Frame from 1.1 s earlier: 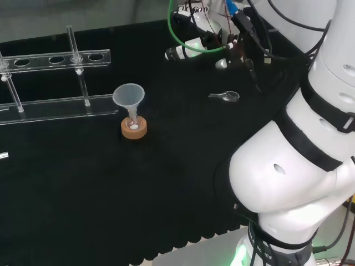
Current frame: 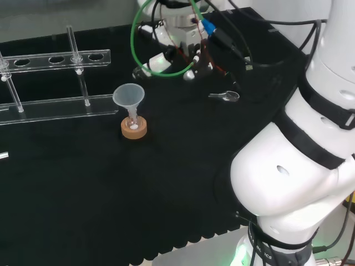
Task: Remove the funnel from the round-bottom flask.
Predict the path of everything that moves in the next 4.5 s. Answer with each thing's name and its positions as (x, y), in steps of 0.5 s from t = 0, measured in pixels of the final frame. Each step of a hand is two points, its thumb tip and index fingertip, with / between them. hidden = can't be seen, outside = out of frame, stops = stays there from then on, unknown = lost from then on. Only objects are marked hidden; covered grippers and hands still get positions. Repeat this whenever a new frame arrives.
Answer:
translucent plastic funnel: (129, 98) (129, 98) (129, 98) (129, 98) (129, 98) (128, 99) (126, 99) (127, 94) (129, 75) (129, 57)
robot hand: (135, 74)/(187, 76) (125, 87)/(179, 87) (115, 100)/(170, 97) (113, 109)/(163, 108) (110, 119)/(156, 119) (121, 118)/(159, 124) (126, 117)/(162, 126) (126, 111)/(163, 120) (128, 94)/(165, 103) (128, 77)/(166, 88)

